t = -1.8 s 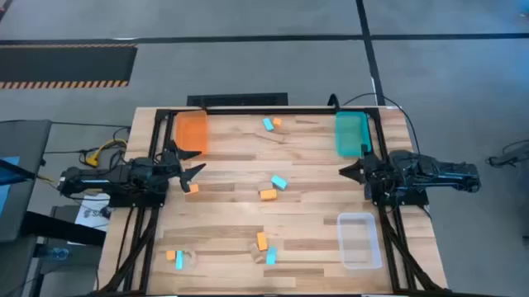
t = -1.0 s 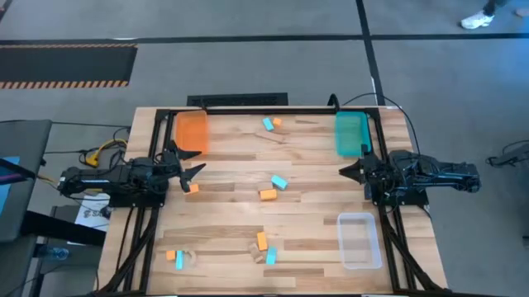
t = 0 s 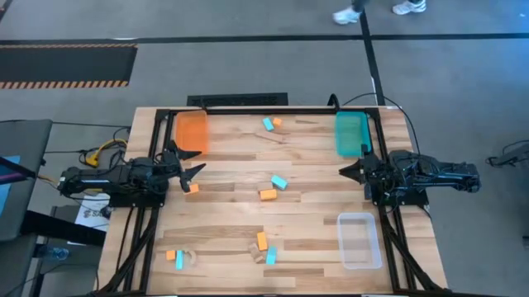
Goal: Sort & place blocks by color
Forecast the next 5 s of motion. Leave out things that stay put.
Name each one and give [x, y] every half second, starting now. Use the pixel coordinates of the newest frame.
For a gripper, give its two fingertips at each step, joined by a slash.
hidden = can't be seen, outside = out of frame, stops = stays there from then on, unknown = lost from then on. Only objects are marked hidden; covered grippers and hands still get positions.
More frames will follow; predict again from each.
robot's left gripper: [203, 153]/[206, 164] [203, 153]/[206, 164] [202, 153]/[206, 164] [205, 159]/[207, 166] [199, 148]/[198, 153] [206, 146]/[210, 155] [217, 162]/[220, 173] [217, 179]/[220, 189] [250, 174]/[251, 187] [257, 181]/[256, 194] [259, 182]/[259, 194]
robot's right gripper: [339, 174]/[339, 170] [339, 174]/[339, 170] [339, 174]/[339, 170] [339, 173]/[339, 170] [352, 141]/[352, 138] [330, 139]/[330, 136] [295, 162]/[296, 158] [285, 187]/[288, 176] [288, 194]/[291, 181] [292, 199]/[294, 186] [292, 198]/[295, 186]

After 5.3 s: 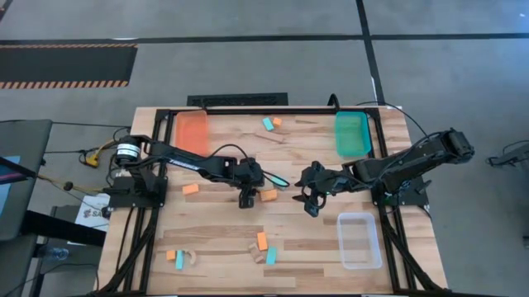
plain wooden block: [265, 186] [267, 187] [267, 186] hidden hidden hidden hidden hidden hidden hidden [192, 135]
robot's left gripper: [259, 185]/[259, 190] [258, 178]/[260, 192] [259, 176]/[273, 184] [259, 176]/[272, 187] [259, 178]/[264, 182] [242, 151]/[246, 155] [193, 126]/[198, 127] [191, 130]/[196, 130] [185, 127]/[201, 130] [211, 138]/[221, 148] [226, 169]/[231, 183]
robot's right gripper: [292, 198]/[295, 185] [292, 198]/[295, 185] [292, 196]/[295, 184] [294, 197]/[298, 185] [296, 197]/[299, 185] [294, 195]/[298, 183] [289, 188]/[293, 176] [287, 180]/[292, 170] [287, 181]/[292, 170] [286, 180]/[291, 169] [281, 177]/[286, 166]

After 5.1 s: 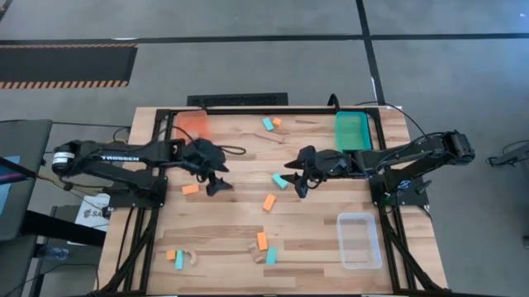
teal block: [280, 181] [280, 181] [280, 181] [280, 181] [280, 181] hidden hidden [285, 153] hidden hidden [346, 132]
robot's left gripper: [229, 172]/[232, 187] [228, 182]/[229, 198] [220, 181]/[222, 195] [221, 177]/[223, 191] [223, 184]/[224, 197] [222, 184]/[223, 197] [222, 184]/[223, 197] [222, 183]/[224, 195] [222, 181]/[224, 193] [221, 177]/[225, 188] [221, 176]/[225, 187]
robot's right gripper: [280, 176]/[284, 165] [275, 180]/[281, 170] [274, 186]/[282, 176] [273, 183]/[281, 173] [273, 182]/[281, 172] [277, 189]/[284, 180] [274, 194]/[279, 186] [283, 169]/[286, 164] [332, 137]/[338, 134] [350, 130]/[356, 129] [346, 132]/[358, 128]

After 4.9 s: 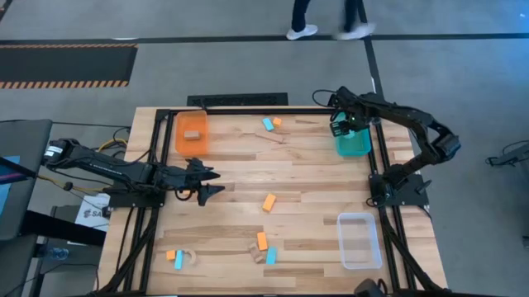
robot's left gripper: [221, 176]/[225, 187] [218, 177]/[222, 188] [218, 180]/[221, 193] [216, 185]/[219, 198] [219, 181]/[221, 195] [218, 181]/[221, 195] [211, 189]/[214, 201] [203, 193]/[207, 204] stops
robot's right gripper: [347, 132]/[358, 129] [342, 130]/[354, 126] [311, 145]/[321, 138] [292, 177]/[298, 166] [276, 196]/[277, 182] [270, 216]/[262, 203] [276, 211]/[265, 201] [272, 208]/[262, 198] [265, 202]/[256, 190] [268, 207]/[259, 197] [266, 206]/[262, 201]

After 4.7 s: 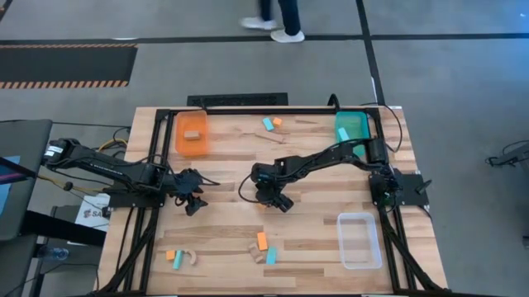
orange block: [264, 200] [265, 199] [288, 187] [313, 196] [338, 218] [353, 234] [354, 240] stops
robot's left gripper: [203, 193]/[207, 204] [203, 192]/[208, 203] [203, 191]/[208, 202] [206, 185]/[212, 196] [209, 181]/[214, 192] [209, 180]/[215, 191] [211, 180]/[216, 191] [211, 181]/[216, 192] [195, 177]/[202, 189] [188, 178]/[195, 190] [191, 185]/[197, 197]
robot's right gripper: [269, 208]/[260, 198] [268, 204]/[266, 200] [286, 191]/[284, 186] [315, 199]/[316, 194] [339, 229]/[343, 224] [354, 240]/[359, 236] [352, 239]/[361, 231] [346, 221]/[356, 212] [322, 203]/[330, 192] [316, 194]/[323, 183] [315, 194]/[323, 183]

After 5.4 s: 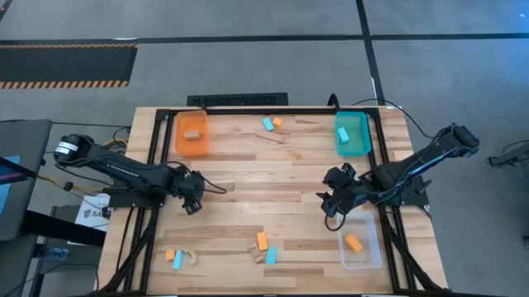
thin orange block: hidden hidden [236, 192] [249, 193] [260, 197] [263, 194] hidden hidden hidden hidden [364, 241]
robot's left gripper: [195, 189]/[198, 196] [210, 192]/[212, 197] [243, 186]/[242, 190] [256, 191]/[254, 193] [268, 196]/[265, 197] [269, 192]/[266, 193] [262, 189]/[258, 191] [243, 174]/[244, 180] [243, 173]/[244, 179] [241, 174]/[242, 180] [235, 190]/[235, 195]
robot's right gripper: [316, 193]/[323, 181] [316, 187]/[322, 175] [300, 182]/[303, 167] [279, 189]/[275, 172] [270, 198]/[262, 183] [266, 197]/[262, 189] [286, 201]/[285, 199] [346, 227]/[347, 225] [361, 227]/[363, 223] [358, 229]/[365, 218] [332, 218]/[338, 207]

